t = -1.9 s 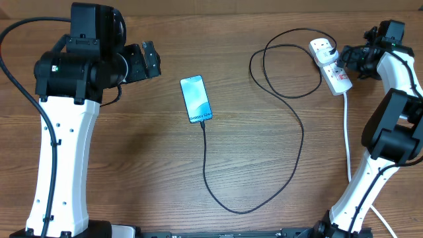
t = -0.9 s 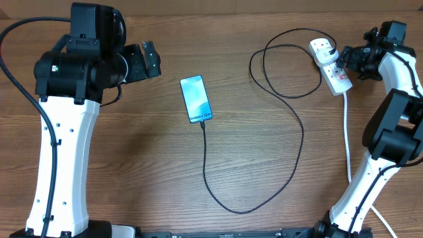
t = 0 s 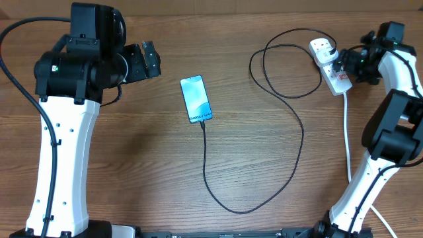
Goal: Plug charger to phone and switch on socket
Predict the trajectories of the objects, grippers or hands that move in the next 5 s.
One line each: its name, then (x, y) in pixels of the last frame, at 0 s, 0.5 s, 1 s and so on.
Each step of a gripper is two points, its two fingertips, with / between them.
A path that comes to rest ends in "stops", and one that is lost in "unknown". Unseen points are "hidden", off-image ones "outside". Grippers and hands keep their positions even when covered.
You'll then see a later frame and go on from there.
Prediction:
robot's right gripper: (332, 67)/(358, 76) (342, 49)/(374, 58) (352, 58)/(388, 72) (353, 96)/(395, 107) (326, 135)/(362, 143) (326, 136)/(362, 144) (307, 145)/(343, 137) (293, 156)/(329, 138) (286, 153)/(320, 136) (288, 141)/(324, 126) (294, 136)/(331, 125)

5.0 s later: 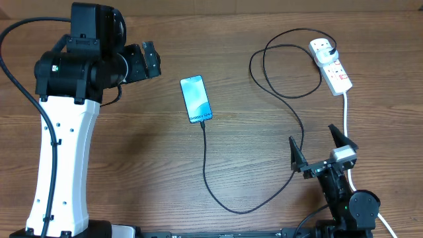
robot's left gripper: (118, 71)/(156, 61) (118, 71)/(156, 61) (118, 71)/(156, 61) (118, 71)/(156, 61) (118, 71)/(156, 61) (118, 71)/(156, 61) (118, 71)/(156, 61) (116, 87)/(154, 77) (111, 116)/(149, 106) (117, 134)/(152, 125) (122, 137)/(155, 131)
robot's right gripper: (293, 137)/(330, 125) (297, 134)/(335, 124) (296, 136)/(332, 130) (303, 134)/(339, 131) stops

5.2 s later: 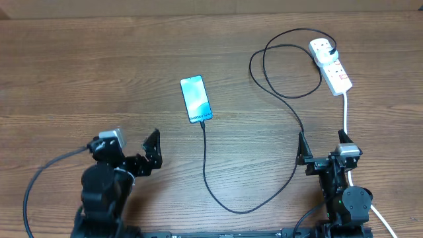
robot's left gripper: (122, 137)/(155, 133) (117, 144)/(149, 142) (116, 137)/(149, 136) (115, 134)/(149, 135) (115, 139)/(151, 140) stops

